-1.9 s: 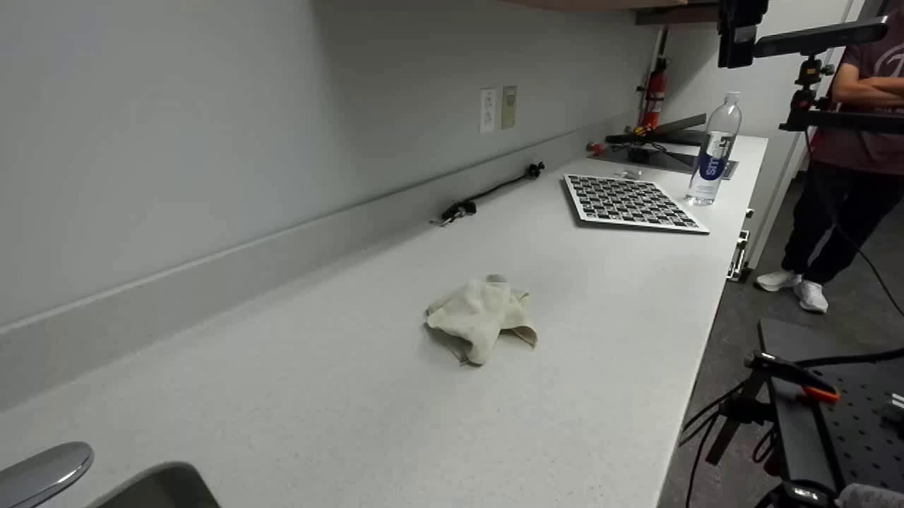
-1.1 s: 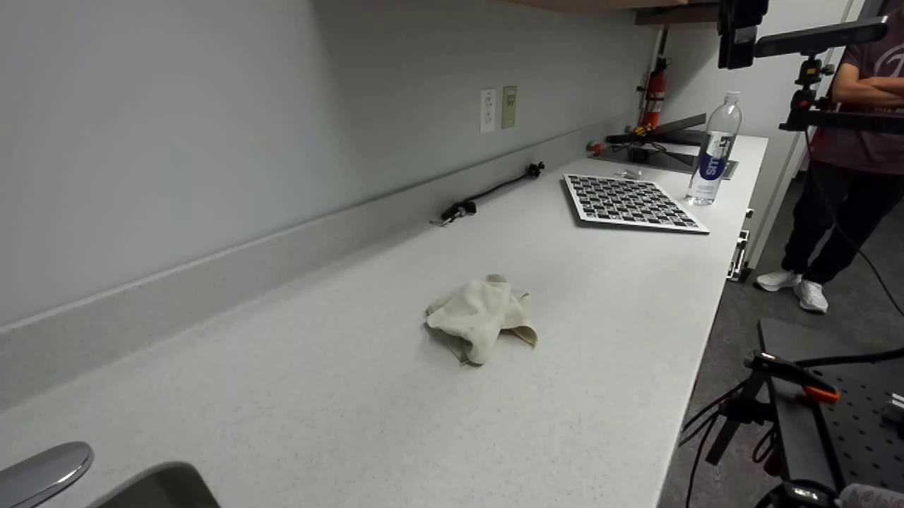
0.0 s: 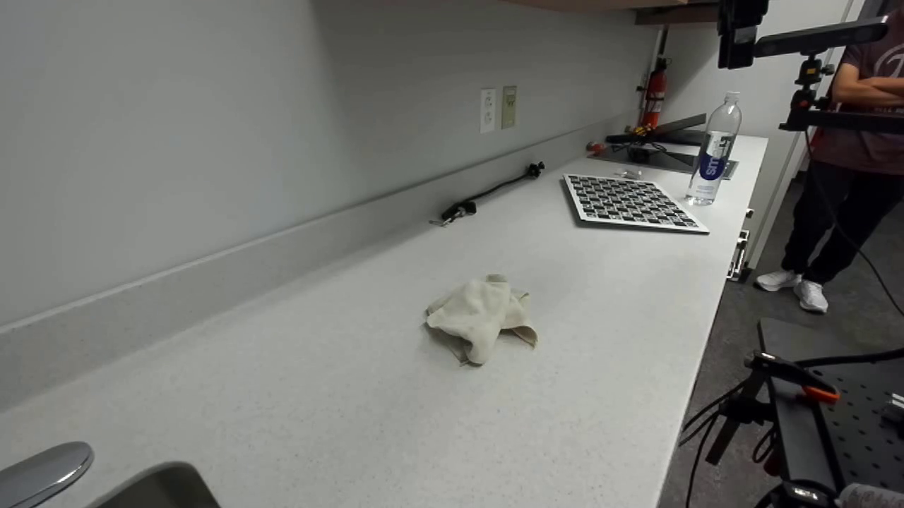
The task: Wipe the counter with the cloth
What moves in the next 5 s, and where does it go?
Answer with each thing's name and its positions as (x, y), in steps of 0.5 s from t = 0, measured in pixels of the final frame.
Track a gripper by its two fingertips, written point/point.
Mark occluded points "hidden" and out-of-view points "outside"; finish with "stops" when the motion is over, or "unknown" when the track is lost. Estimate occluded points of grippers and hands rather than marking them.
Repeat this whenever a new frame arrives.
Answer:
gripper: (730, 65)/(739, 67) (730, 65)/(739, 67) (730, 65)/(739, 67) (730, 65)/(739, 67) (730, 65)/(739, 67) (730, 66)/(739, 68) (732, 81)/(743, 85) (725, 131)/(735, 141) (676, 186)/(676, 205) (630, 211)/(620, 234) (625, 214)/(614, 238)

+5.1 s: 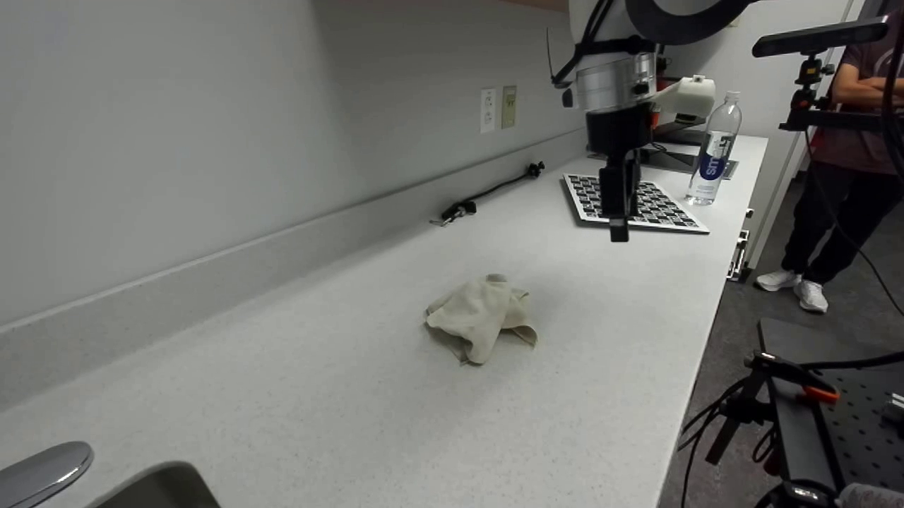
off-white cloth: (480, 319) (480, 319) (480, 319) (479, 319) (478, 319) (480, 313) (485, 301) (513, 283) (547, 270) (531, 283) (487, 310)
gripper: (631, 216)/(621, 240) (608, 233)/(600, 258) (547, 247)/(534, 272) (503, 272)/(487, 298) (484, 300)/(468, 329) (477, 304)/(467, 322) (481, 304)/(478, 308) (510, 285)/(507, 288) (554, 271)/(550, 273) (538, 280)/(535, 282) (482, 314)/(479, 318)

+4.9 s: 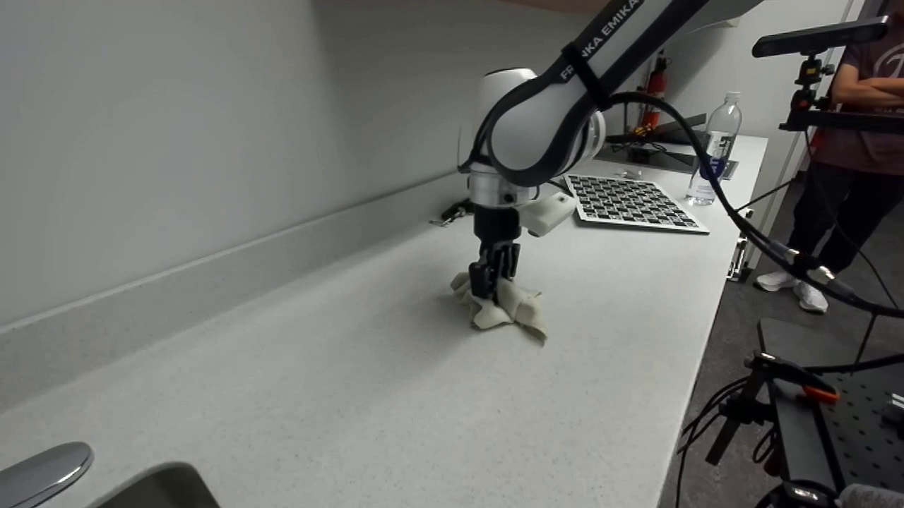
off-white cloth: (499, 302) (459, 329) (474, 304) (519, 276) (544, 271) (519, 288) (476, 321) (462, 328) (481, 299) (494, 296) (508, 294)
gripper: (497, 304)/(494, 307) (457, 328)/(454, 333) (471, 308)/(468, 312) (526, 275)/(522, 278) (554, 270)/(550, 272) (520, 287)/(516, 290) (472, 322)/(469, 327) (456, 332)/(453, 337) (483, 296)/(481, 299) (528, 276)/(524, 278) (536, 281)/(531, 283)

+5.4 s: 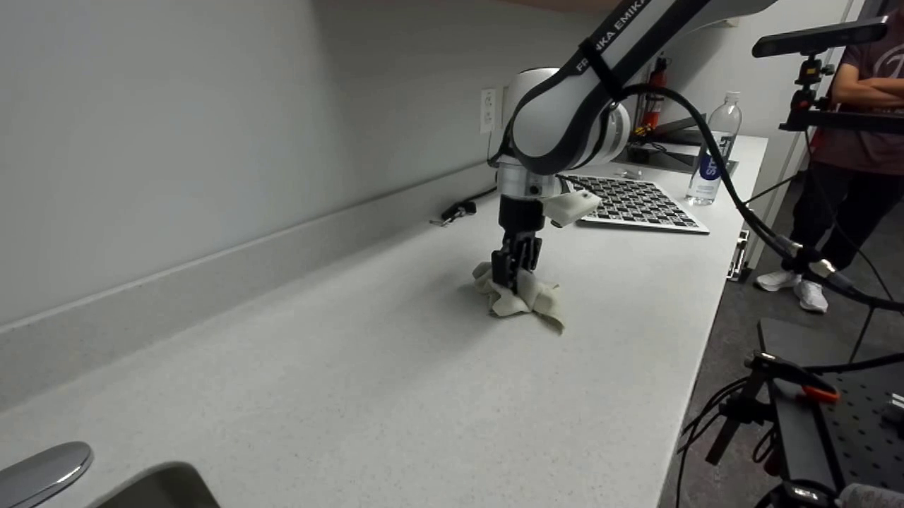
off-white cloth: (518, 292) (508, 302) (497, 312) stops
gripper: (517, 295)/(513, 297) (499, 310)/(496, 313) (493, 317)/(490, 320) (498, 312)/(495, 316) (505, 300)/(494, 315) (521, 289)/(504, 314) (537, 289)/(523, 314) (554, 283)/(542, 309) (569, 265)/(558, 291) stops

